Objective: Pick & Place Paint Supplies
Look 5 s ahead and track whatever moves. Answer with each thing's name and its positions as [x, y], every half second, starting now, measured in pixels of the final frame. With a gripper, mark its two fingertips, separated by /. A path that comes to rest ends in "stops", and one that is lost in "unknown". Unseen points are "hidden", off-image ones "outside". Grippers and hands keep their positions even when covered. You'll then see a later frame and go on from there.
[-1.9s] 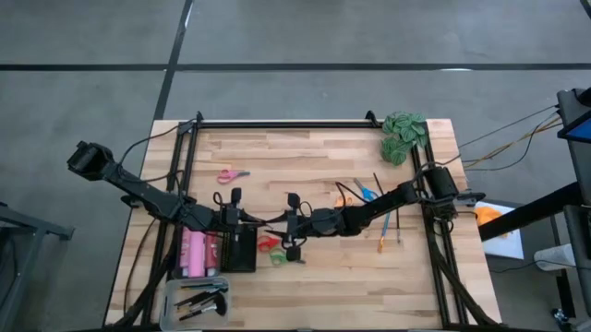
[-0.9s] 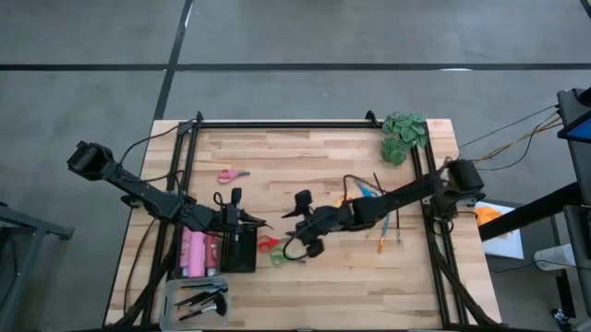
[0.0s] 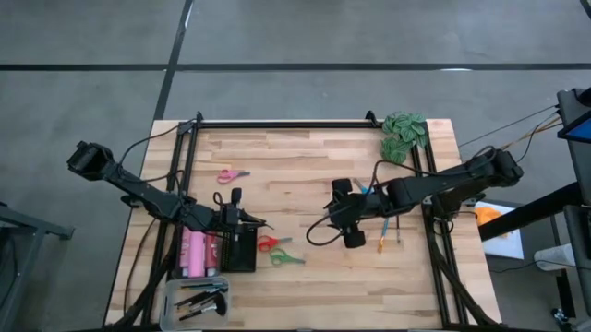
thin black paintbrush: [257, 221] [258, 226] [228, 261] [205, 291] [200, 298] stops
robot's left gripper: [266, 223]/[266, 223] [268, 227]/[268, 227] [246, 252]/[246, 252] [212, 293]/[212, 293] [203, 297]/[203, 298] [201, 297]/[201, 297] [204, 294]/[204, 294] [203, 296]/[203, 296] [203, 293]/[205, 298] [203, 293]/[206, 301] [227, 283]/[228, 291]

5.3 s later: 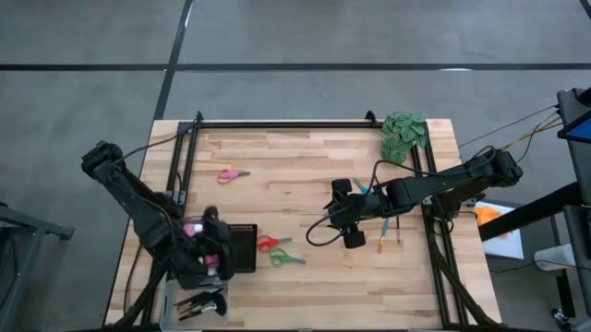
robot's left gripper: [248, 233]/[251, 241] [258, 207]/[262, 216] [282, 200]/[283, 210] [290, 191]/[290, 200] [291, 197]/[290, 206] [289, 198]/[288, 207] [289, 198]/[288, 207] [289, 189]/[289, 198] [289, 186]/[289, 201] stops
robot's right gripper: [328, 225]/[324, 210] [328, 225]/[324, 210] [331, 232]/[325, 218] [338, 245]/[327, 232] [329, 238]/[319, 226] [321, 240]/[316, 224] stops

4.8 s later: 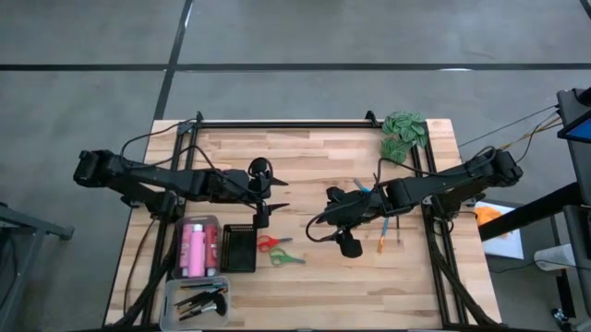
blue paintbrush with orange bristles: [385, 227] [385, 227] [385, 227] [385, 227] [385, 227] [385, 227] [384, 228] [383, 229] [383, 229] [380, 227] [368, 222]
robot's right gripper: [320, 240]/[317, 224] [316, 240]/[314, 225] [319, 253]/[318, 239] [358, 222]/[371, 219] [379, 224]/[394, 223] [375, 234]/[387, 233] [383, 234]/[387, 234] [384, 234]/[384, 234] [384, 234]/[384, 234] [384, 234]/[384, 233] [371, 233]/[372, 233]

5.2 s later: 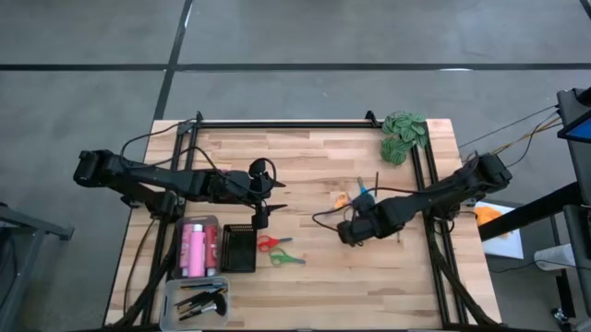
blue paintbrush with orange bristles: [362, 219] [331, 200] [328, 203] [309, 210] [296, 207] [296, 207] [295, 207] [294, 207] stops
robot's left gripper: [286, 186]/[287, 204] [287, 186]/[288, 204] [293, 195]/[290, 214] [294, 196]/[291, 215] [294, 195]/[292, 215] [294, 198]/[292, 212] [292, 205]/[292, 205] stops
robot's right gripper: [358, 225]/[359, 225] [332, 201]/[333, 201] [326, 202]/[327, 201] [306, 208]/[306, 207] [293, 204]/[294, 203] [294, 204]/[294, 203] [294, 205]/[294, 204] [294, 205]/[294, 204] [292, 208]/[296, 198] [292, 214]/[297, 197] [305, 228]/[308, 210]

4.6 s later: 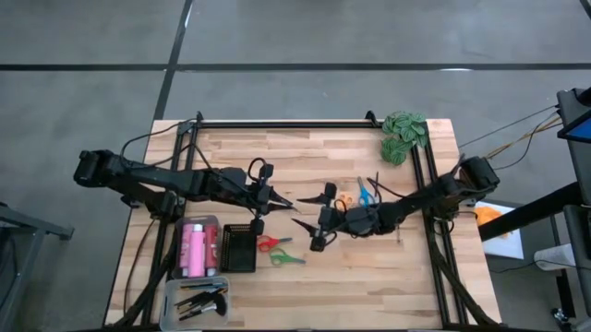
blue paintbrush with orange bristles: [290, 207] [290, 207] [290, 207] [277, 207] [240, 217] [198, 262] [196, 297] [193, 305] [193, 305] [196, 303] [200, 301]
robot's left gripper: [292, 205]/[292, 206] [292, 205]/[292, 207] [292, 205]/[291, 207] [289, 202]/[289, 204] [246, 213]/[246, 214] [208, 251]/[209, 253] [202, 276]/[203, 277] [194, 293]/[195, 294] [195, 295]/[196, 296] [198, 290]/[201, 296] [200, 291]/[203, 297]
robot's right gripper: [292, 217]/[297, 200] [309, 228]/[313, 210] [322, 222]/[327, 205] stops

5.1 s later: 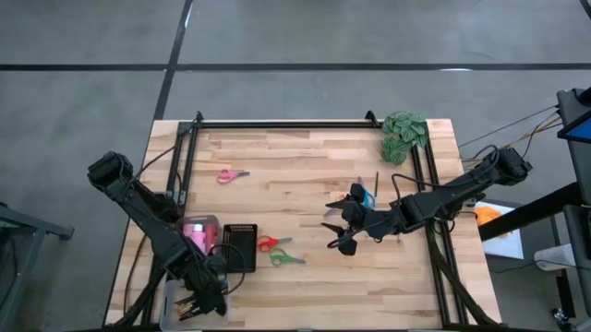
robot's left gripper: [203, 291]/[207, 297] [243, 244]/[245, 251] [268, 199]/[272, 207] [290, 215]/[289, 223] stops
robot's right gripper: [322, 223]/[326, 206] [322, 223]/[326, 206] [322, 223]/[326, 206] [322, 223]/[326, 206] [322, 223]/[326, 206] [320, 223]/[325, 206] [319, 222]/[324, 206] [342, 216]/[352, 208] [381, 220]/[395, 217] [392, 224]/[407, 221] [393, 226]/[407, 224]

